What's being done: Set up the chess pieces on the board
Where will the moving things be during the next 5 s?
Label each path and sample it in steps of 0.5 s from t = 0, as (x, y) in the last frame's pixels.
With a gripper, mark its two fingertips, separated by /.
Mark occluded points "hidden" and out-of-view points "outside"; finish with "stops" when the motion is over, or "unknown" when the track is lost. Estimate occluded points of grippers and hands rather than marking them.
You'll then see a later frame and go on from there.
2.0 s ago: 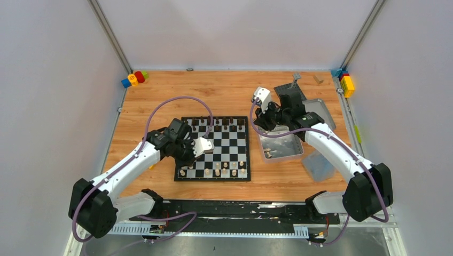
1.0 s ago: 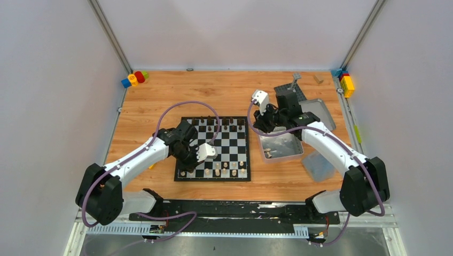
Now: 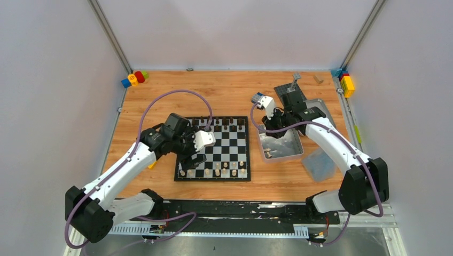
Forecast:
robot's left gripper: (193, 147)/(198, 165) (199, 127)/(208, 140) (183, 126)/(194, 130) (183, 126)/(193, 131) (183, 127)/(193, 132) (185, 128)/(194, 133) (204, 134)/(208, 146) (218, 136)/(217, 150) (221, 142)/(218, 153) (221, 145)/(219, 152) (220, 148)/(219, 150)
robot's right gripper: (267, 134)/(268, 132) (242, 142)/(243, 140) (222, 147)/(222, 144) (220, 151)/(221, 147) (221, 151)/(222, 145) (224, 150)/(226, 144) (236, 140)/(238, 135) (249, 130)/(252, 126) (255, 127)/(258, 124) stops

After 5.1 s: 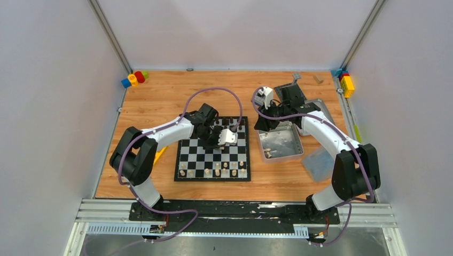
light wooden pawn: (222, 148) (226, 132) (230, 132) (231, 132) (231, 132) (229, 132) (218, 138) hidden hidden (209, 165) (209, 165)
robot's left gripper: (220, 147)/(219, 149) (225, 133)/(225, 135) (231, 132)/(231, 134) (231, 131)/(232, 133) (232, 131)/(232, 133) (228, 127)/(229, 138) (179, 116)/(186, 124) (143, 116)/(158, 120) stops
robot's right gripper: (255, 127)/(258, 124) (245, 120)/(247, 117) (235, 128)/(236, 125) (233, 130)/(233, 128) (233, 130)/(233, 130) (233, 129)/(234, 128) (220, 135)/(220, 133) (209, 157)/(209, 155) (210, 159)/(209, 157) (209, 163)/(209, 161) (209, 164)/(208, 162)

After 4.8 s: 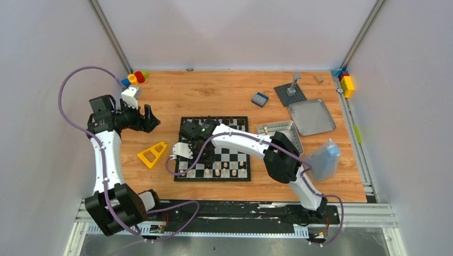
light wooden pawn: (265, 129) (265, 129) (265, 129) (265, 129) (265, 129) hidden (265, 129) hidden hidden hidden (253, 125)
robot's left gripper: (144, 117)/(159, 121) (144, 118)/(160, 122) (144, 118)/(160, 122) (146, 118)/(161, 122) (154, 114)/(165, 119) (157, 111)/(169, 118) (157, 110)/(169, 117) (158, 110)/(169, 116) (158, 110)/(170, 116) (170, 111)/(180, 120) (208, 115)/(212, 128)
robot's right gripper: (209, 164)/(209, 162) (209, 165)/(208, 163) (208, 166)/(208, 161) (206, 162)/(206, 155) (240, 130)/(243, 124) (268, 135)/(272, 132) (265, 133)/(270, 131) (264, 133)/(268, 132) (265, 133)/(267, 132) (266, 129)/(267, 128) (255, 128)/(256, 127)

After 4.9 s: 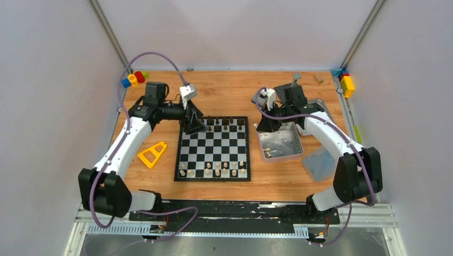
light wooden pawn: (256, 125) (237, 126) (235, 130) (232, 134) (231, 135) (231, 135) (231, 136) (231, 132) (234, 118) stops
robot's left gripper: (204, 115)/(209, 128) (227, 118)/(226, 136) (233, 124)/(229, 141) (233, 130)/(229, 141) (233, 132)/(231, 141) (233, 134)/(232, 139) (232, 136)/(231, 139) (232, 132)/(232, 135) (233, 118)/(234, 120) (237, 115)/(237, 117) (237, 116)/(237, 117)
robot's right gripper: (257, 129)/(258, 128) (239, 130)/(239, 129) (234, 137)/(234, 136) (234, 138)/(234, 137) (234, 139)/(234, 138) (234, 139)/(234, 138) (234, 139)/(234, 138) (235, 128)/(237, 124) (237, 115)/(240, 111) stops

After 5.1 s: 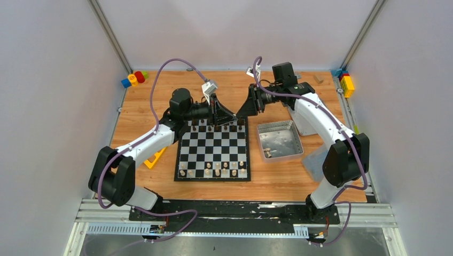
light wooden pawn: (236, 115) (236, 115) (236, 115) (234, 115) (236, 119) (210, 138) (198, 158) (199, 161) hidden hidden hidden
robot's left gripper: (237, 116)/(237, 118) (236, 115)/(237, 117) (236, 116)/(237, 117) (235, 116)/(237, 121) (214, 111)/(221, 124) (152, 109)/(169, 115) (128, 115)/(147, 115) stops
robot's right gripper: (236, 115)/(237, 113) (236, 117)/(237, 116) (237, 116)/(237, 116) (237, 116)/(238, 116) (239, 120)/(240, 119) (213, 140)/(213, 138) (203, 158)/(204, 156) (205, 161)/(205, 159) (204, 165)/(204, 163) stops

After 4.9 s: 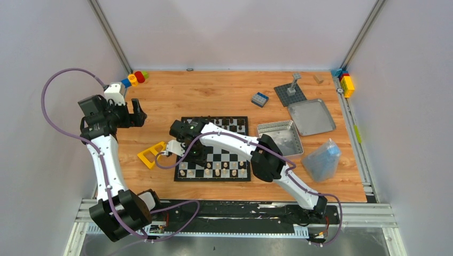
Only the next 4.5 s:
robot's left gripper: (126, 115)/(145, 115) (125, 115)/(145, 115) (125, 115)/(145, 115) (125, 115)/(145, 115) (126, 116)/(145, 115) (126, 116)/(145, 115) (133, 110)/(151, 112) (160, 108)/(175, 117) (169, 105)/(181, 112) (170, 104)/(182, 112)
robot's right gripper: (204, 165)/(204, 163) (203, 165)/(203, 162) (202, 165)/(203, 161) (202, 165)/(202, 162) (201, 165)/(201, 162) (200, 166)/(201, 160) (205, 141)/(206, 135) (258, 135)/(262, 131) (270, 149)/(274, 144) (267, 149)/(271, 143)

